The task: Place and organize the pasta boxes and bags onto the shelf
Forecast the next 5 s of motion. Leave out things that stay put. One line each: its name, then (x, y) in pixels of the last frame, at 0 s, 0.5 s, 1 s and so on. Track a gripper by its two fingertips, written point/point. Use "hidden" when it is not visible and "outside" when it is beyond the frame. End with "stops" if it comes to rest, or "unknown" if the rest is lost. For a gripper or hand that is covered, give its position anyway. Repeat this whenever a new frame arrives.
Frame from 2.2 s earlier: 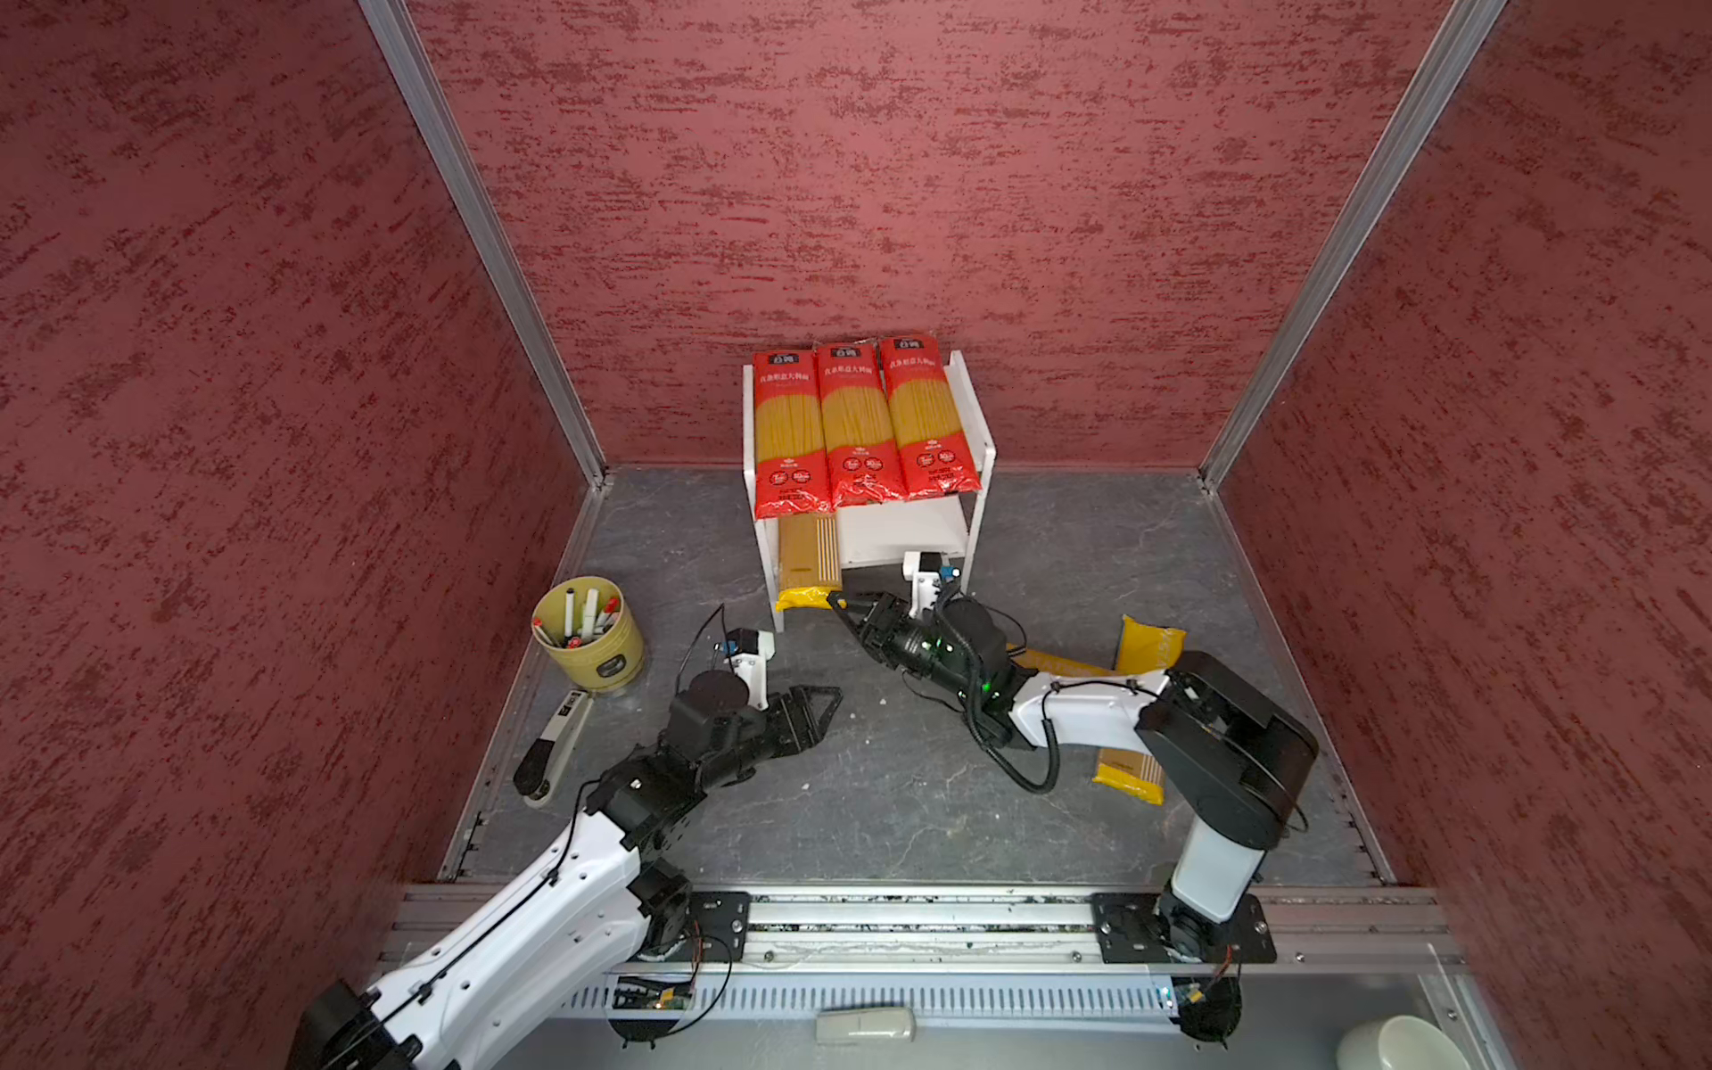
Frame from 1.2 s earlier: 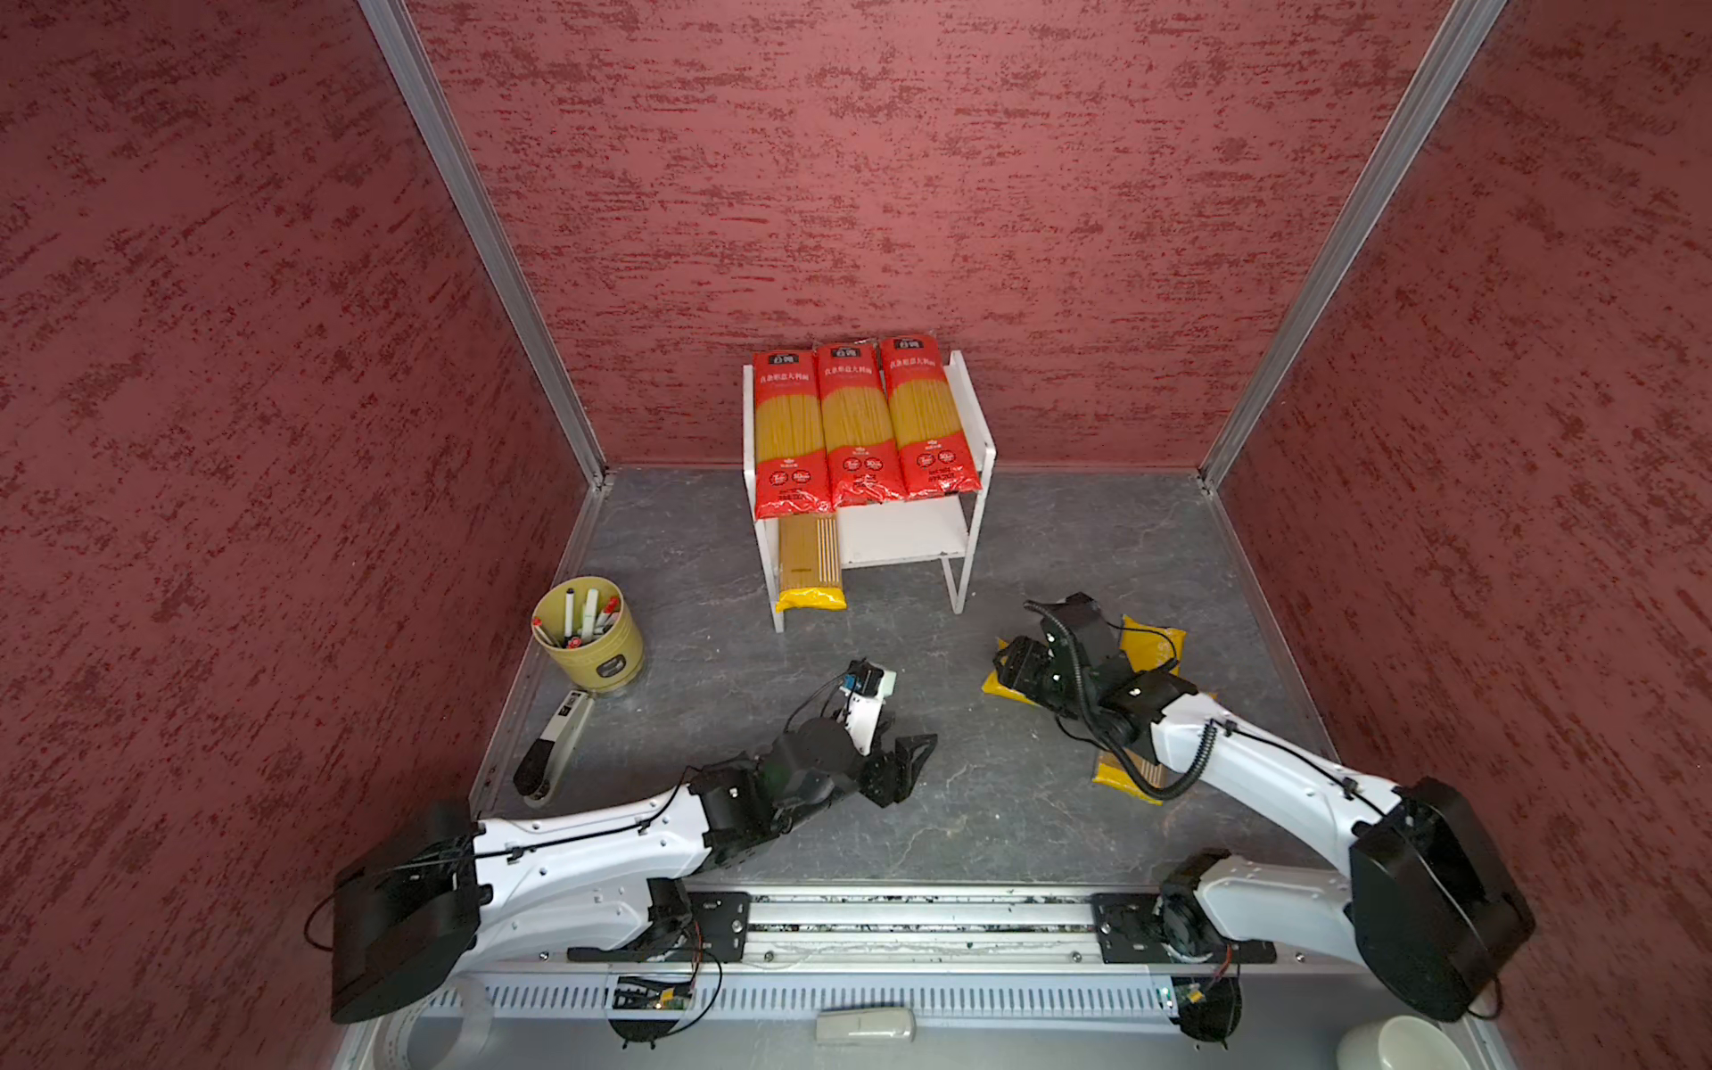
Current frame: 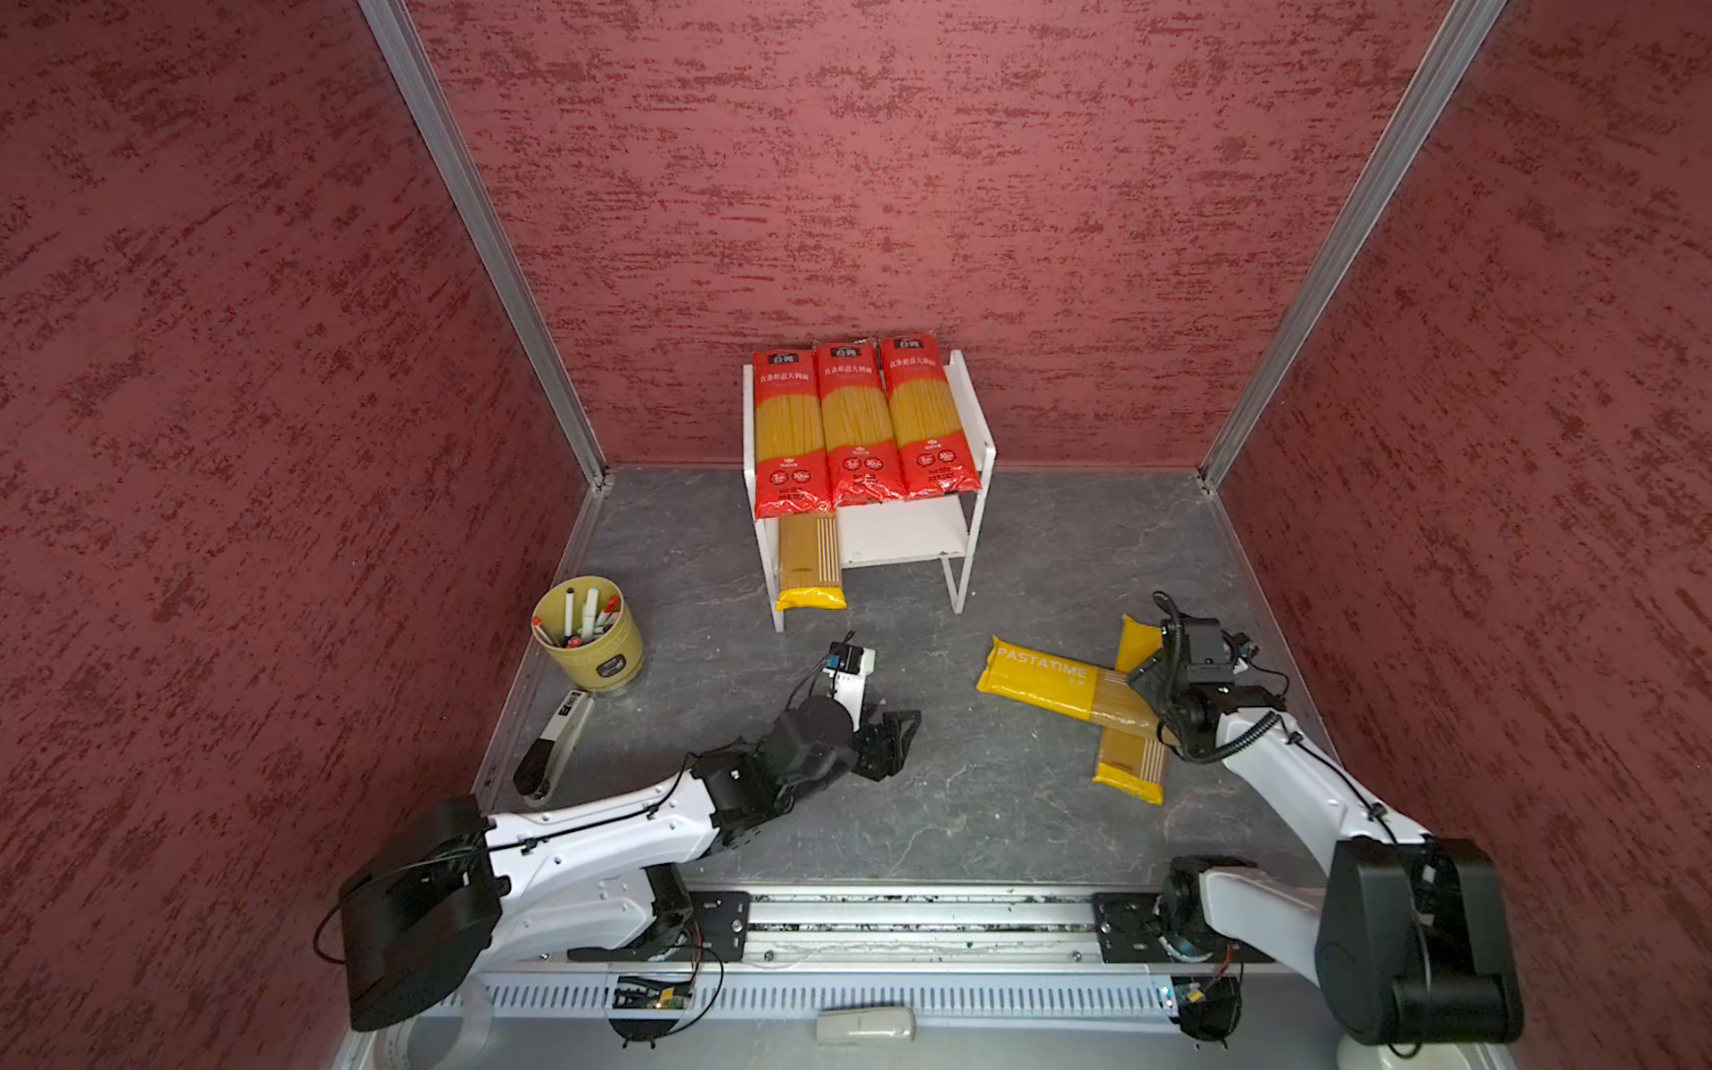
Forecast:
yellow spaghetti bag: (1070, 687) (1045, 682) (1043, 684) (1037, 698) (1030, 730) (1033, 730) (1035, 728) (1033, 719) (1017, 695) (1005, 691) (1003, 680)
robot's left gripper: (878, 705)/(919, 717) (883, 712)/(923, 724) (882, 713)/(921, 724) (880, 713)/(920, 723) (874, 709)/(914, 717) (916, 718)/(955, 730) (934, 720)/(972, 734) (941, 728)/(974, 740) (950, 742)/(979, 754) (905, 712)/(938, 722) (858, 694)/(891, 697)
robot's right gripper: (1141, 675)/(1177, 713) (1106, 667)/(1146, 699) (1050, 628)/(1082, 649) (987, 640)/(1008, 656) (947, 686)/(973, 700) (999, 713)/(1040, 739) (1020, 737)/(1064, 773) (1020, 702)/(1054, 735) (1006, 680)/(1028, 703) (1007, 680)/(1011, 684) (1006, 668)/(1010, 669)

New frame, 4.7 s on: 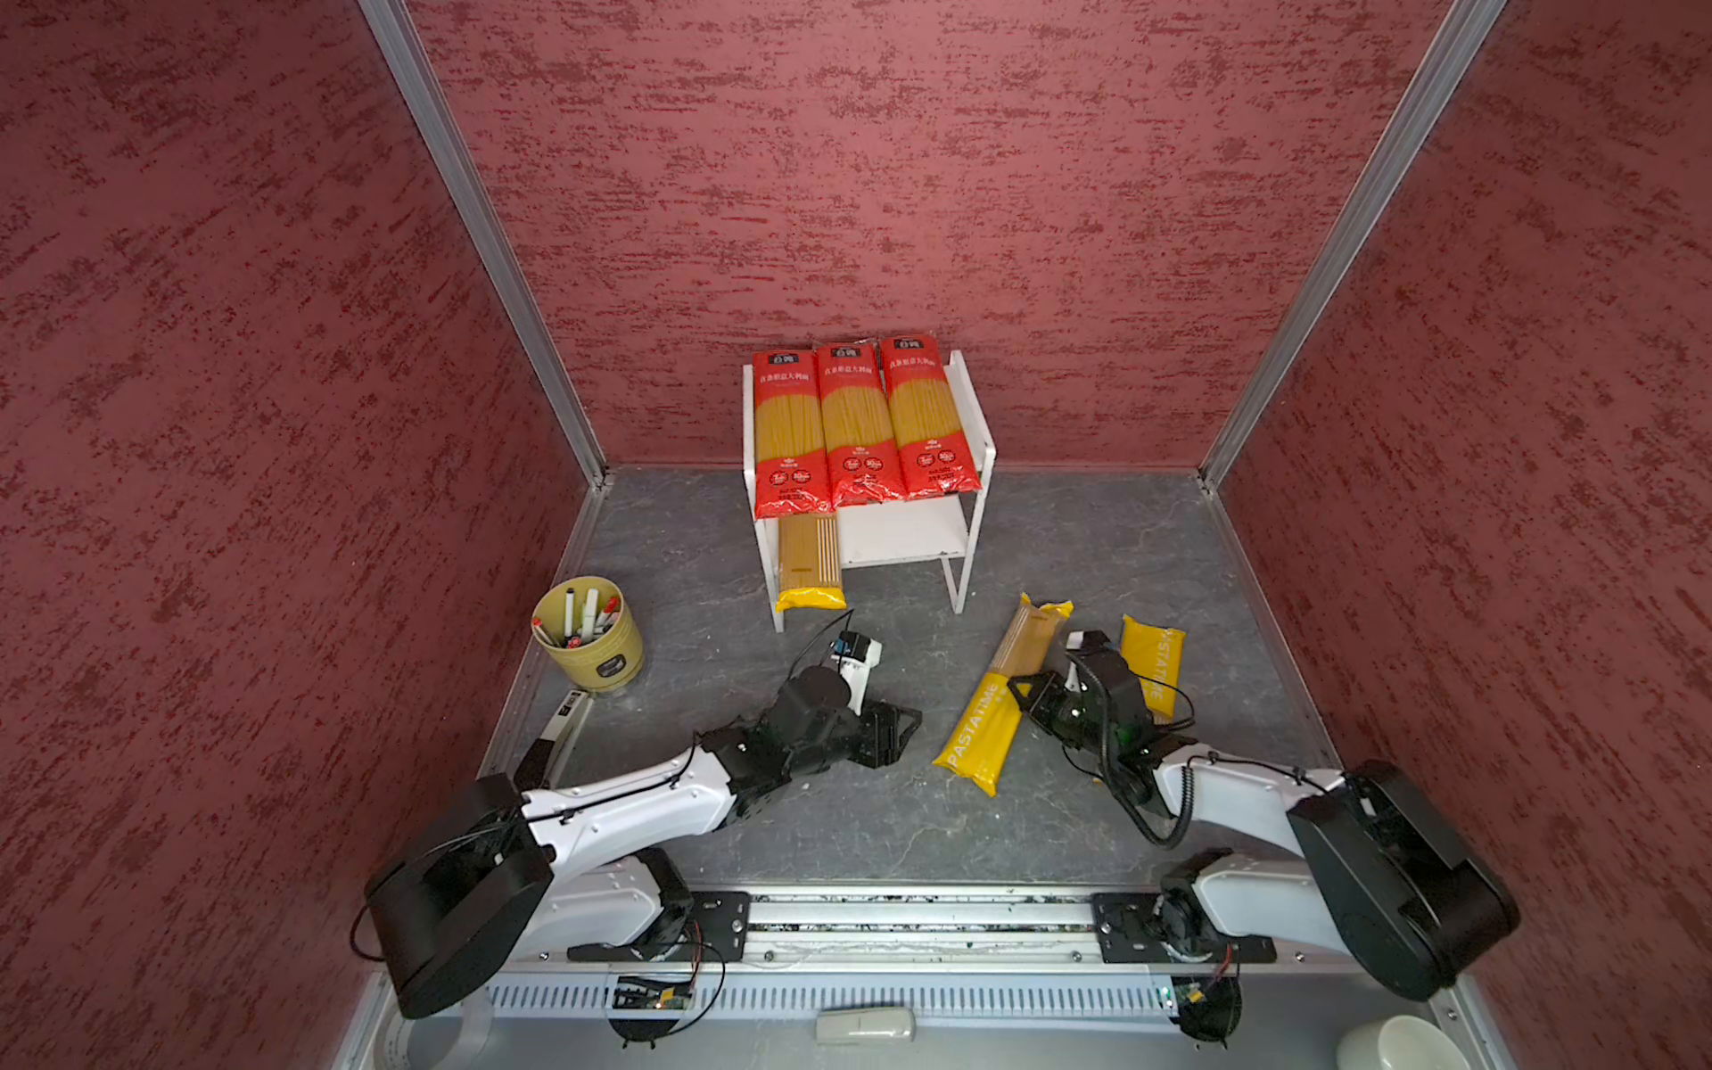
yellow spaghetti bag: (1003, 693) (1003, 671) (992, 673) (981, 676) (947, 673) (909, 647) (911, 638) (914, 627) (904, 598) (896, 571) (888, 559)
robot's left gripper: (886, 709)/(920, 718) (840, 694)/(873, 695) (804, 696)/(837, 693) (840, 696)/(874, 702) (863, 704)/(896, 712) (891, 708)/(915, 715) (904, 701)/(914, 702) (915, 685)/(923, 684) (910, 641)/(917, 638) (916, 622)/(923, 619) (913, 610)/(920, 606)
robot's right gripper: (1008, 682)/(1012, 686) (1005, 663)/(1009, 664) (998, 670)/(1001, 670) (986, 671)/(989, 671) (954, 675)/(956, 674) (917, 640)/(917, 639) (917, 631)/(918, 631) (933, 629)/(939, 633) (943, 655)/(949, 659) (925, 665)/(929, 672) (926, 646)/(926, 648)

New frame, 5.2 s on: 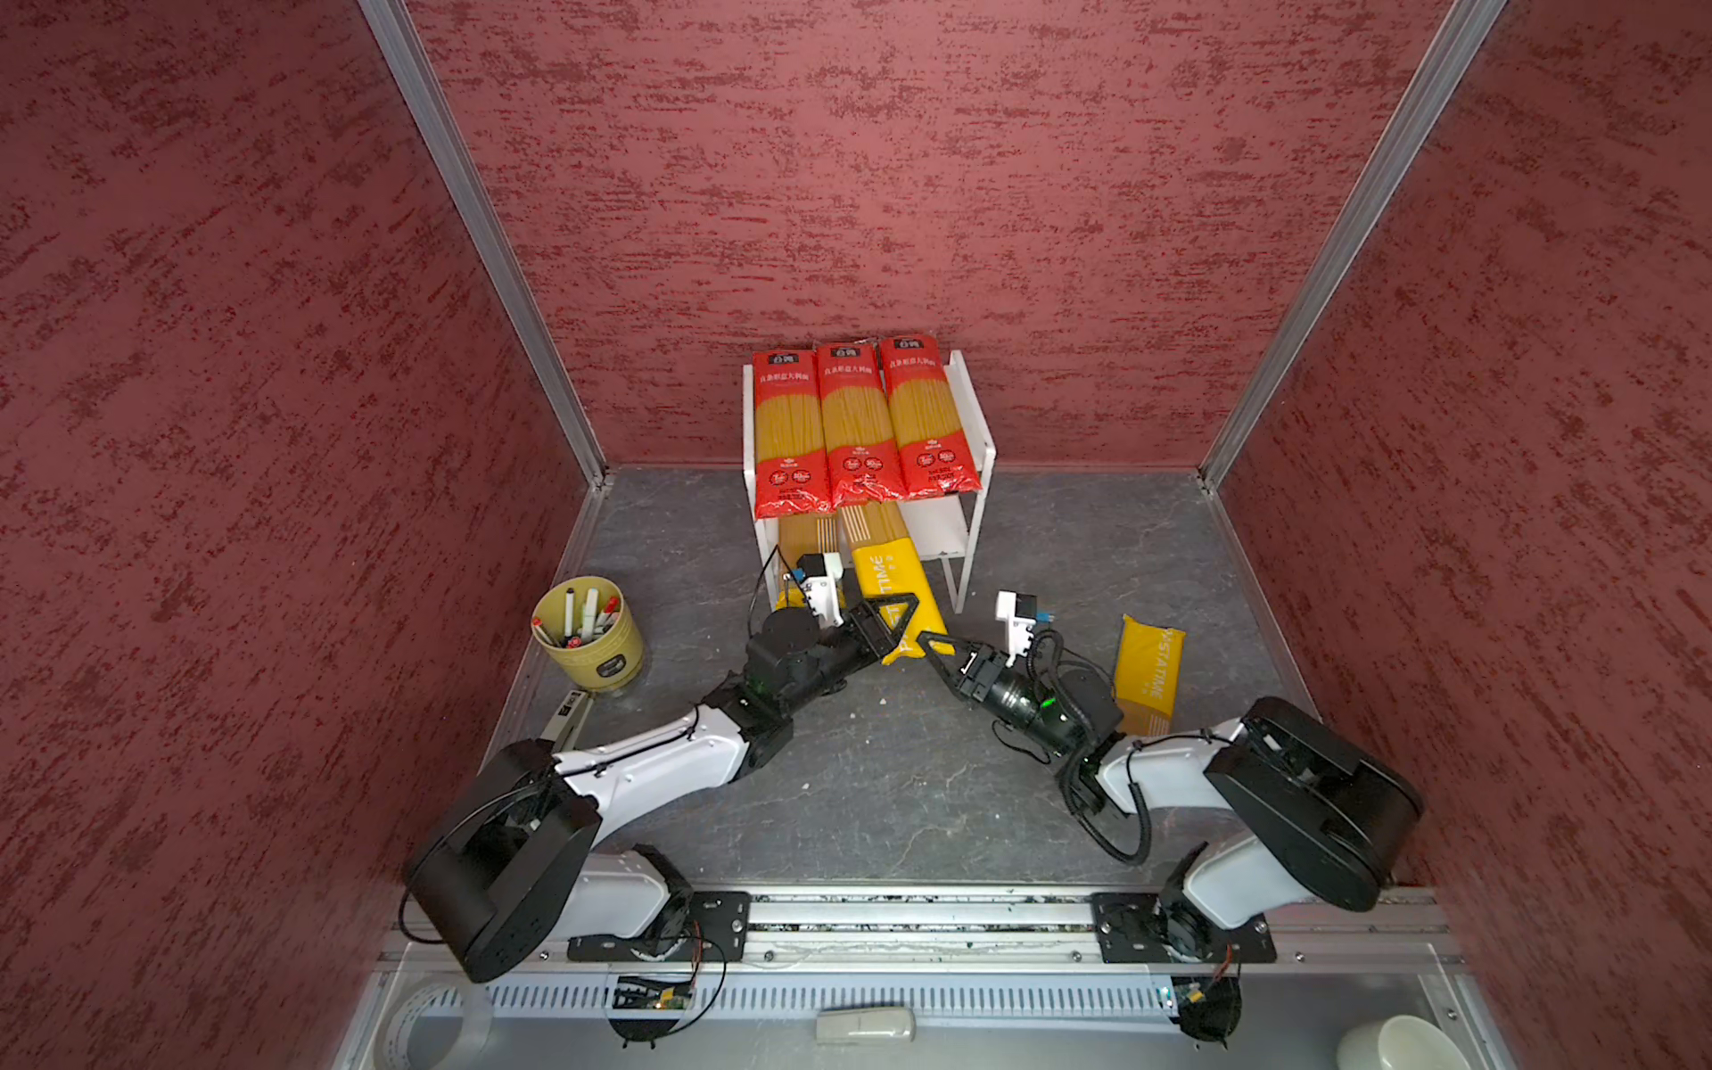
yellow spaghetti bag: (880, 551) (853, 543) (866, 528) (875, 519) stops
yellow spaghetti bag: (1140, 709) (1140, 709) (1140, 709) (1140, 709) (1140, 709) (1140, 709) (1140, 709) (1140, 709) (1133, 704) (1100, 684) (1074, 677)
robot's left gripper: (904, 607)/(916, 599) (882, 614)/(904, 600) (830, 648)/(856, 635) (810, 669)/(840, 655) (811, 672)/(842, 658) (811, 672)/(842, 658) (874, 709)/(914, 718) (942, 711)/(984, 735) stops
robot's right gripper: (922, 634)/(922, 636) (912, 609)/(913, 611) (920, 587)/(921, 590) (927, 568)/(929, 572) (887, 575)/(889, 579) (882, 578)/(885, 588) (925, 615)/(940, 628) (1081, 659)/(1116, 686) (1105, 694)/(1138, 723) (1044, 666)/(1072, 688) (1079, 660)/(1114, 690)

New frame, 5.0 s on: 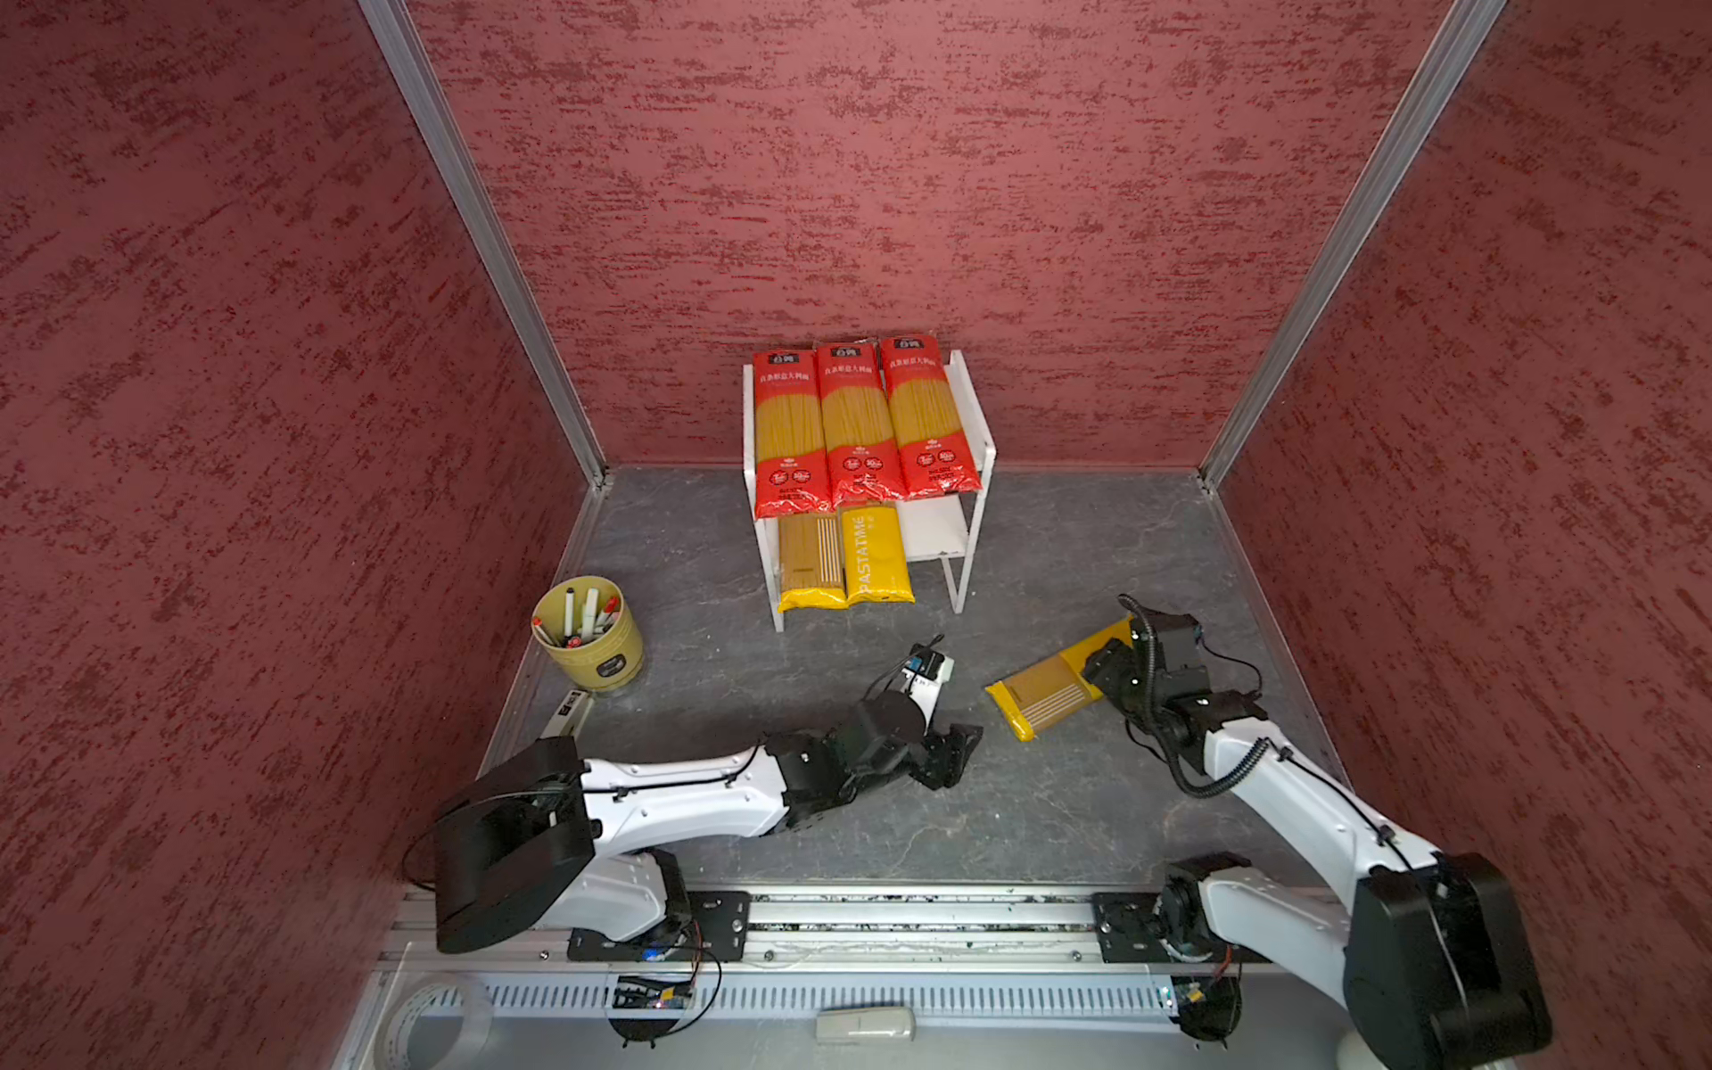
yellow spaghetti bag: (1073, 677) (1070, 677) (1062, 669) (1065, 666) (1079, 664) (1067, 663) (1041, 668) (992, 664) (946, 656) (938, 644) (906, 627)
robot's left gripper: (938, 710)/(980, 733) (948, 706)/(990, 729) (950, 701)/(991, 723) (946, 697)/(988, 718) (939, 684)/(980, 703) (936, 665)/(975, 683) (909, 667)/(944, 686) (912, 674)/(943, 694) (940, 688)/(963, 706) (950, 687)/(959, 692) (920, 665)/(928, 663)
robot's right gripper: (1086, 660)/(1121, 692) (1092, 662)/(1118, 697) (1082, 661)/(1093, 677) (1084, 656)/(1087, 661) (1093, 647)/(1096, 649) (1074, 646)/(1077, 647) (1046, 656)/(1049, 655) (997, 657)/(999, 656) (962, 645)/(963, 644) (963, 628)/(965, 625) (986, 667)/(997, 667)

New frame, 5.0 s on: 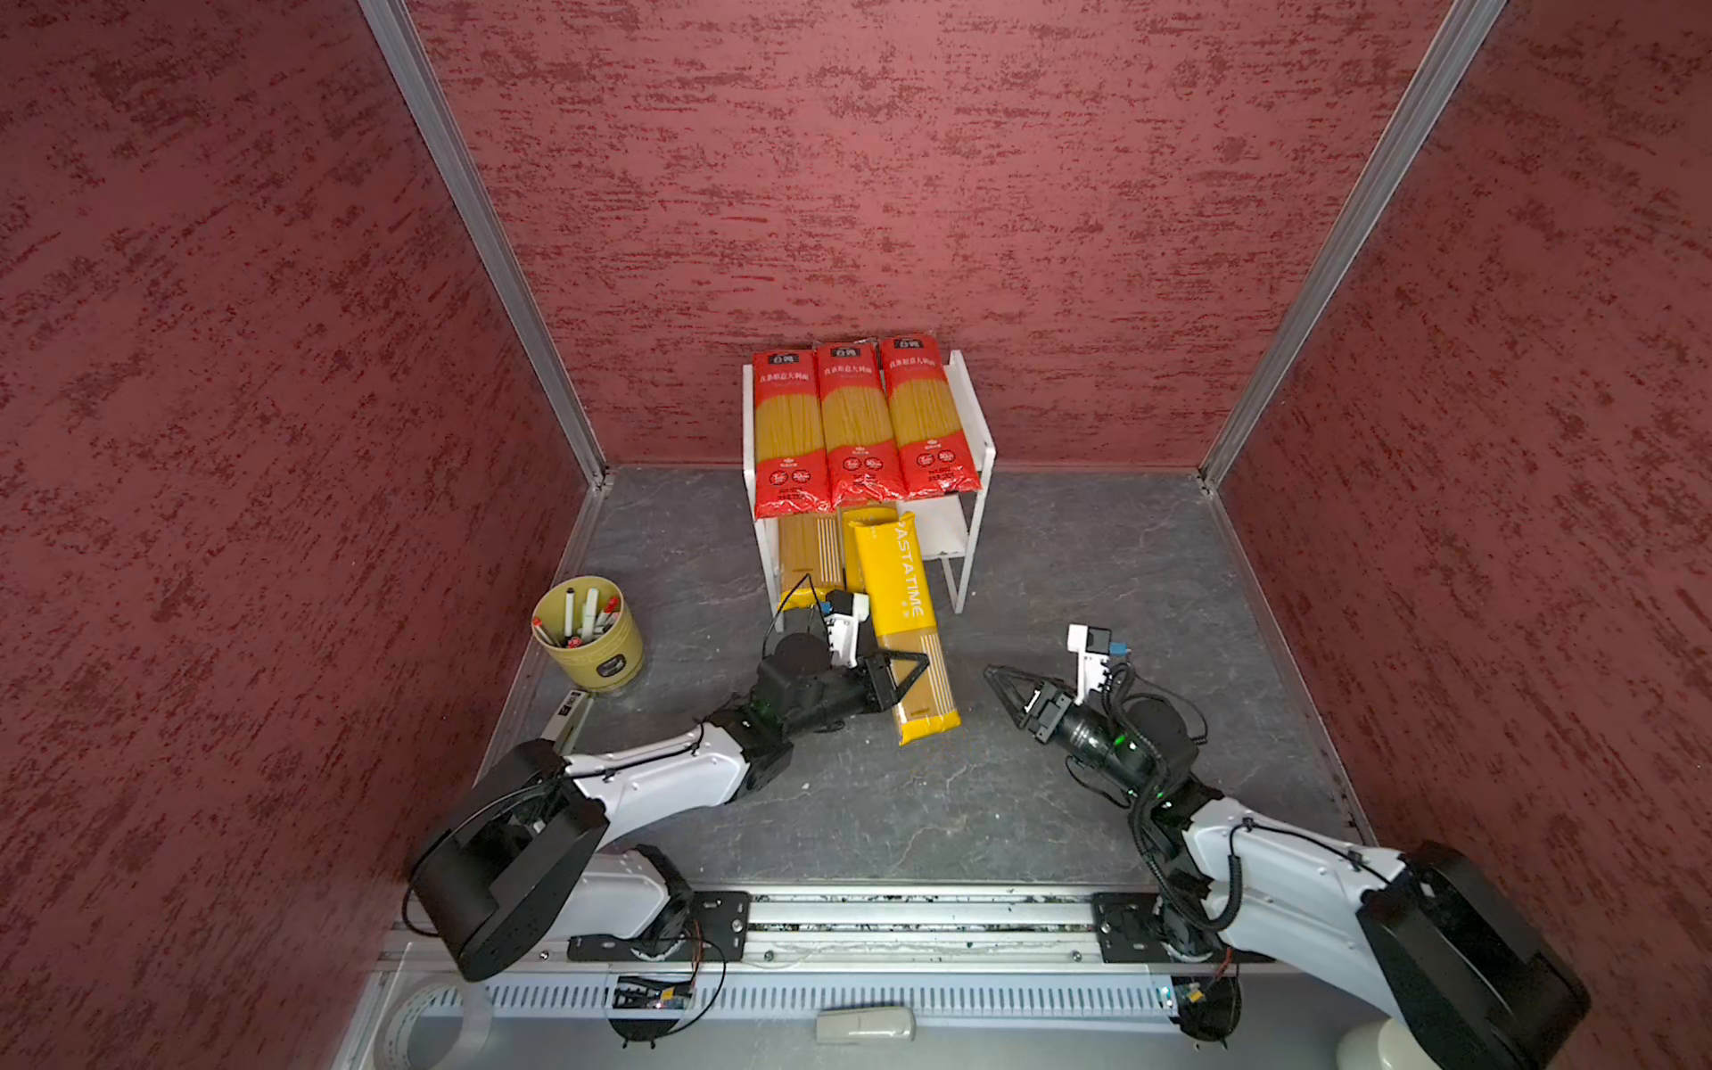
yellow spaghetti bag: (904, 626) (914, 586) (910, 568) (917, 573) (931, 578) (931, 540) (927, 513) (923, 493) stops
robot's left gripper: (920, 661)/(927, 660) (937, 618)/(943, 615) (934, 593)/(940, 590) (939, 604)/(945, 601) (953, 615)/(962, 609) (907, 612)/(925, 603) (848, 651)/(873, 645) (837, 663)/(867, 659) (775, 655)/(819, 658) (639, 637)/(689, 623) (639, 624)/(685, 610)
robot's right gripper: (985, 671)/(996, 672) (959, 687)/(965, 693) (946, 664)/(950, 668) (964, 665)/(967, 673) (959, 643)/(959, 645) (948, 599)/(949, 602) (944, 550)/(946, 557) (937, 547)/(945, 565) (1019, 564)/(1045, 576) (1127, 578)/(1182, 595) (1159, 602)/(1213, 625)

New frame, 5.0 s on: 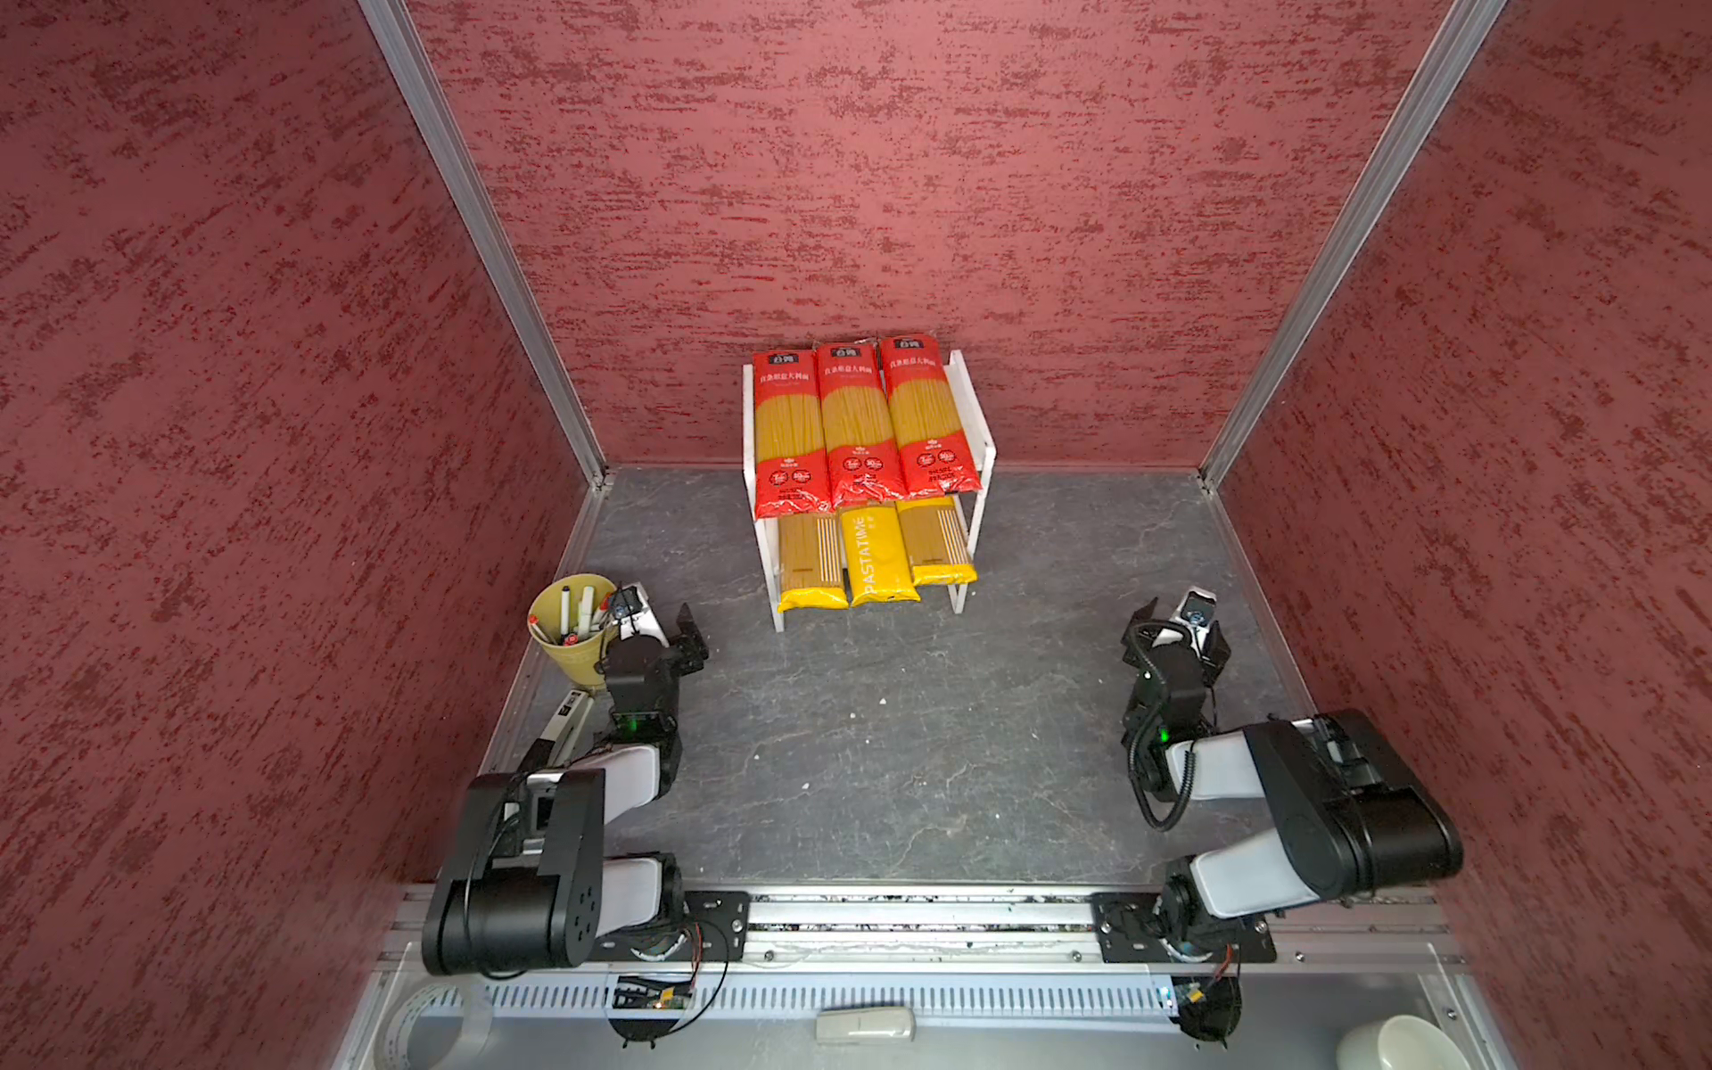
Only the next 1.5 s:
robot's left gripper: (640, 621)/(685, 608) (661, 605)/(708, 596) (655, 599)/(717, 588) (658, 598)/(721, 589)

